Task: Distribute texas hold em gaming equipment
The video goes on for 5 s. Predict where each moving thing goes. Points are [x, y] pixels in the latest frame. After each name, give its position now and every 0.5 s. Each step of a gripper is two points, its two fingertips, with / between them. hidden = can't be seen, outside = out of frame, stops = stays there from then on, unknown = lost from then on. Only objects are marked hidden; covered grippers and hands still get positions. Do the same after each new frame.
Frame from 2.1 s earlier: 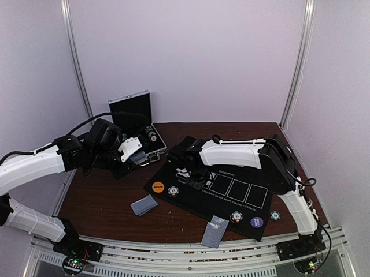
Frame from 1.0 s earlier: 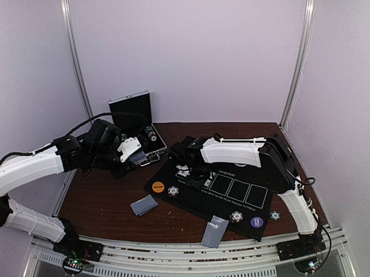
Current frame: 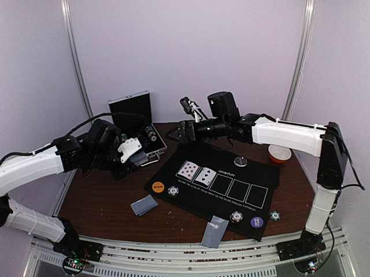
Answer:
red diamonds playing card: hidden hidden [138, 156] [138, 156] [142, 154] [166, 141] [209, 140] [226, 169] [222, 182] stops
right gripper: [166, 136]/[171, 133] [146, 152]/[147, 146] [141, 156]/[141, 150] [142, 155]/[142, 152] [149, 151]/[150, 149] [175, 138]/[176, 135] [213, 144]/[212, 141] [223, 180]/[221, 177] [218, 193]/[216, 190] [216, 195]/[214, 193] [218, 196]/[211, 193]

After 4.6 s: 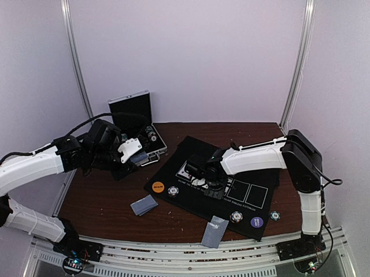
blue-backed playing card: hidden hidden hidden hidden hidden hidden hidden [139, 158] [140, 157] [140, 156] [177, 141]
right gripper: [216, 196]/[214, 193] [218, 196]/[211, 192] [220, 196]/[208, 192] [220, 194]/[207, 189] [207, 169]/[196, 161] [166, 154]/[164, 147] [146, 153]/[147, 147] [142, 157]/[143, 150] [144, 156]/[145, 151] [147, 154]/[147, 151] [184, 138]/[184, 135]

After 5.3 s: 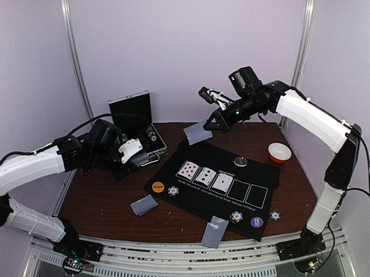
blue-backed playing card: [198, 132] [241, 186] [242, 193] [239, 191] stops
right gripper: [205, 128]/[205, 126] [244, 179]/[242, 177] [244, 186]/[242, 185] [242, 185]/[240, 183] [243, 186]/[240, 185] [243, 186]/[240, 185] [243, 185]/[239, 184] [244, 184]/[237, 183] [222, 176]/[217, 174] [167, 156]/[169, 151] [145, 151]/[147, 144]

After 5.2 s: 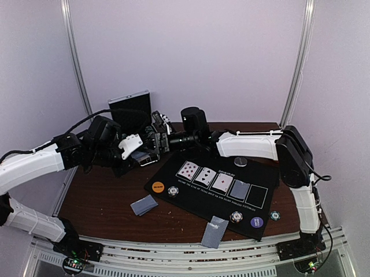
blue-backed playing card: [140, 154] [140, 156] [145, 148] [172, 142] [229, 158] [257, 194] [256, 195] stops
right gripper: [142, 152]/[143, 145] [142, 155]/[143, 152] [151, 148]/[151, 146] [181, 141]/[181, 139] [237, 153]/[237, 151] [260, 186]/[258, 185] [259, 187]/[256, 186] [260, 189]/[257, 187] stops

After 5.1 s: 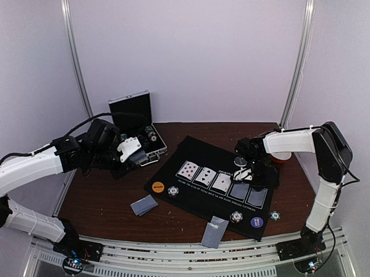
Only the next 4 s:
blue-backed card deck: [137, 156] [136, 157] [113, 163] [109, 175] stops
left gripper: [140, 151]/[138, 163] [140, 152]/[137, 164] [117, 160]/[115, 169] [113, 172]/[111, 179] [114, 168]/[113, 177] [100, 155]/[101, 165] [87, 149]/[90, 160] [93, 155]/[96, 165] [98, 156]/[101, 166]
right gripper: [262, 190]/[255, 188] [263, 186]/[254, 185] [260, 154]/[251, 146] [261, 161]/[252, 152] [263, 154]/[254, 145] [276, 152]/[274, 140] [287, 161]/[290, 146] [280, 170]/[282, 154] [276, 165]/[277, 149]

